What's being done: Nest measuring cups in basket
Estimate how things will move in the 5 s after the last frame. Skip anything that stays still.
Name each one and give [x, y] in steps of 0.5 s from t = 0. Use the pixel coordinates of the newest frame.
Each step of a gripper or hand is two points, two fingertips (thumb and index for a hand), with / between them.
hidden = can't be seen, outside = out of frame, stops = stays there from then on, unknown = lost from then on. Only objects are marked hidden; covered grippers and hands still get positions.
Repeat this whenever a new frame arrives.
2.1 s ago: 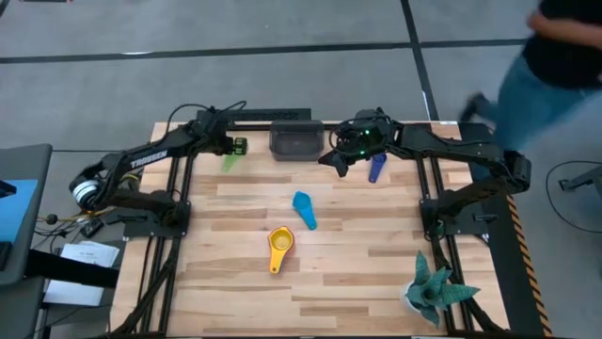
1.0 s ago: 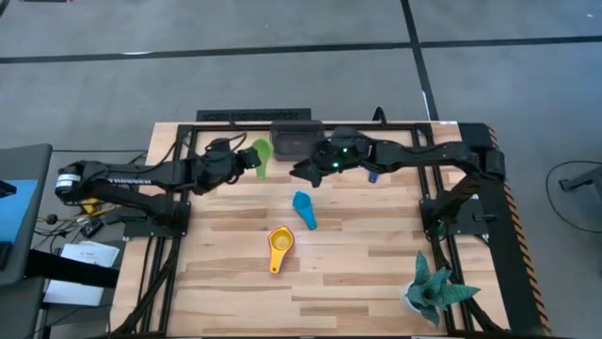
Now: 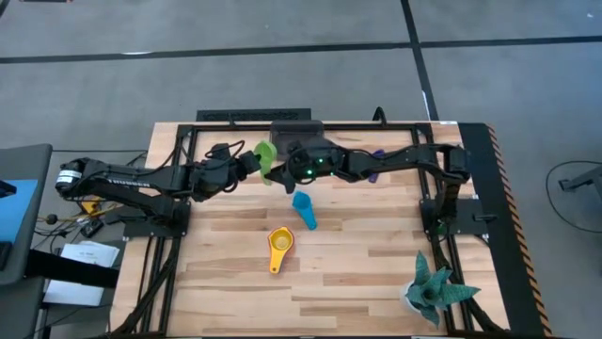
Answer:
green measuring cup: [265, 160] [266, 164] [267, 169] [271, 194] [275, 224] [278, 241] [280, 244] [283, 244] [281, 245] [278, 250] [279, 250]
robot's left gripper: [261, 154]/[261, 154] [261, 155]/[261, 155] [259, 154]/[262, 153] [271, 177]/[273, 179] [278, 199]/[280, 201] stops
robot's right gripper: [264, 177]/[267, 173] [265, 175]/[265, 174] [262, 179]/[262, 179] [274, 230]/[274, 230] [280, 252]/[280, 252] [276, 259]/[276, 259] [279, 259]/[279, 259] [280, 256]/[280, 256] [279, 258]/[279, 258] [277, 262]/[277, 262] [277, 264]/[278, 264]

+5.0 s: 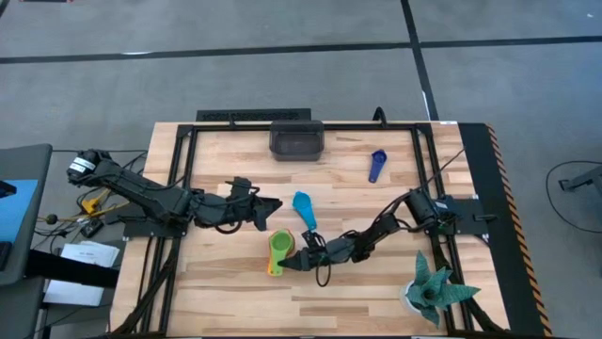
robot's left gripper: [280, 200]/[283, 202] [280, 203]/[283, 205] [281, 205]/[283, 207] [279, 208]/[281, 210] [259, 235]/[260, 238] [260, 253]/[261, 254] [262, 257]/[263, 258] [262, 256]/[263, 257] [261, 251]/[262, 252] [266, 258]/[267, 259] [269, 259]/[270, 260]
robot's right gripper: [277, 264]/[278, 264] [277, 270]/[278, 271] [275, 279]/[277, 281] [274, 283]/[276, 285] [295, 284]/[296, 283] [294, 277]/[295, 277] [284, 265]/[284, 265] [281, 264]/[281, 264] [281, 274]/[281, 274] [278, 264]/[278, 263] [276, 264]/[276, 263]

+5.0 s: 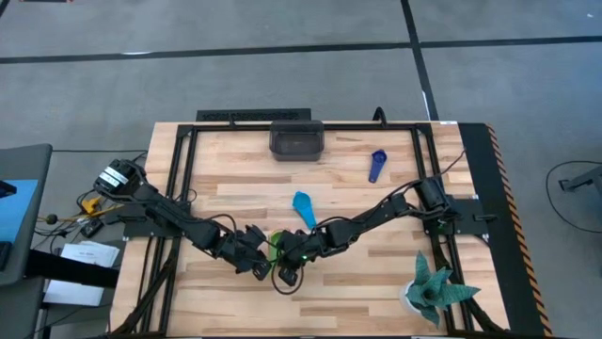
robot's left gripper: [269, 259]/[270, 260] [267, 263]/[268, 264] [267, 262]/[268, 263] [266, 261]/[267, 262] [260, 237]/[261, 238] [277, 208]/[281, 210] [287, 189]/[292, 191] [293, 176]/[298, 178] [296, 190]/[302, 192] [293, 194]/[299, 197] [293, 198]/[299, 201]
robot's right gripper: [276, 264]/[276, 263] [280, 271]/[280, 271] [277, 268]/[278, 268] [282, 271]/[282, 270] [305, 242]/[307, 238] [338, 218]/[342, 208] [343, 203]/[345, 195] [351, 176]/[355, 171] [358, 180]/[364, 172] stops

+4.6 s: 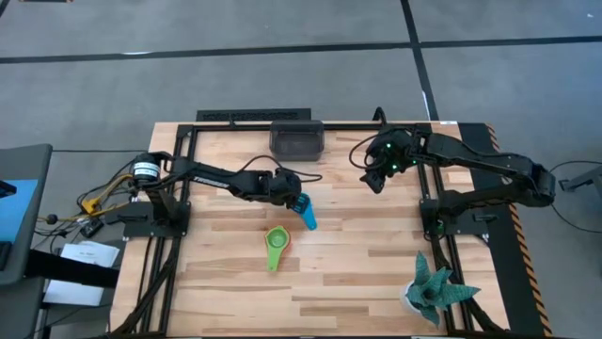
light blue measuring cup: [304, 208] [304, 209] [305, 209] [308, 209] [290, 235] [278, 243] [276, 246] stops
robot's left gripper: [293, 194]/[298, 197] [294, 197]/[299, 200] [297, 196]/[297, 197] [307, 194]/[307, 194] [297, 214]/[297, 214] [283, 222]/[283, 222] [276, 223]/[276, 223] [276, 229]/[277, 229] [278, 229]/[279, 231] [278, 228]/[280, 232] [294, 211]/[296, 215]
robot's right gripper: [359, 180]/[365, 172] [361, 182]/[366, 174] [364, 183]/[368, 177] [366, 182]/[370, 176] [367, 182]/[370, 176] [365, 182]/[368, 177] [362, 185]/[364, 180] [360, 184]/[362, 180] [360, 184]/[362, 180] [360, 184]/[362, 180] [376, 167]/[380, 163]

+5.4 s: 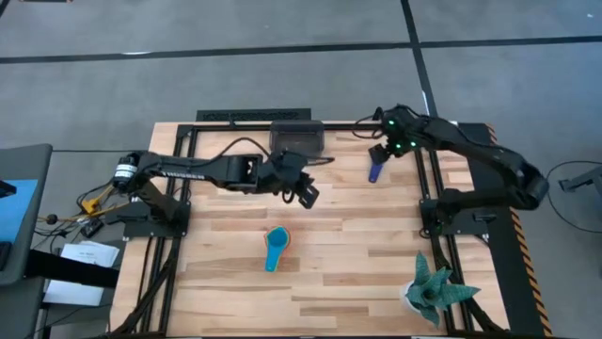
dark blue measuring cup: [377, 165] [377, 165] [377, 165] [377, 165] [377, 164] [377, 164] [377, 163] [369, 163] [358, 172] [347, 177] [342, 175]
human hand: outside outside outside outside outside outside outside [144, 8]/[137, 11] [228, 38]/[221, 44] [390, 74]/[382, 80] outside
robot's left gripper: [311, 175]/[315, 178] [294, 157]/[296, 160] [290, 142]/[292, 144] [289, 139]/[291, 142] [292, 135]/[294, 137] [292, 135]/[294, 138] [294, 141]/[297, 143] [307, 158]/[310, 160] [332, 180]/[336, 182] [338, 188]/[345, 192] [334, 183]/[341, 188]
robot's right gripper: [373, 156]/[385, 151] [370, 156]/[384, 155] [372, 164]/[382, 165] [383, 156]/[392, 158] [381, 159]/[389, 161] [384, 160]/[386, 160] [382, 154]/[383, 154] [372, 153]/[373, 153] [360, 164]/[360, 164] [348, 168]/[349, 168] [340, 166]/[340, 166]

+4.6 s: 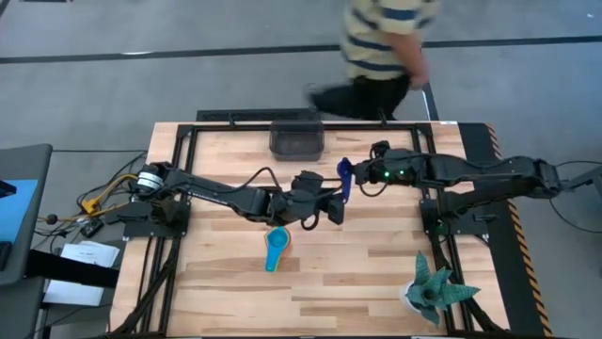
dark blue measuring cup: [345, 178] [342, 174] [338, 172] [332, 176] [306, 194] [282, 227] [269, 246] [265, 246] [266, 243] [268, 244] [271, 248]
robot's left gripper: [338, 187]/[345, 191] [333, 181]/[341, 185] [339, 183]/[339, 183] [336, 184]/[336, 184] [310, 208]/[310, 208] [285, 242]/[285, 242] [267, 262]/[267, 262] [262, 260]/[262, 260] [266, 256]/[266, 256] [269, 258]/[269, 258] [273, 262]/[273, 262]
robot's right gripper: [346, 167]/[346, 167] [339, 164]/[340, 164] [340, 162]/[340, 162] [337, 164]/[340, 163] [336, 165]/[339, 163] [309, 184]/[312, 182] [295, 207]/[297, 205] [276, 226]/[279, 223] [273, 231]/[277, 229] [274, 238]/[278, 235] [277, 247]/[280, 244]

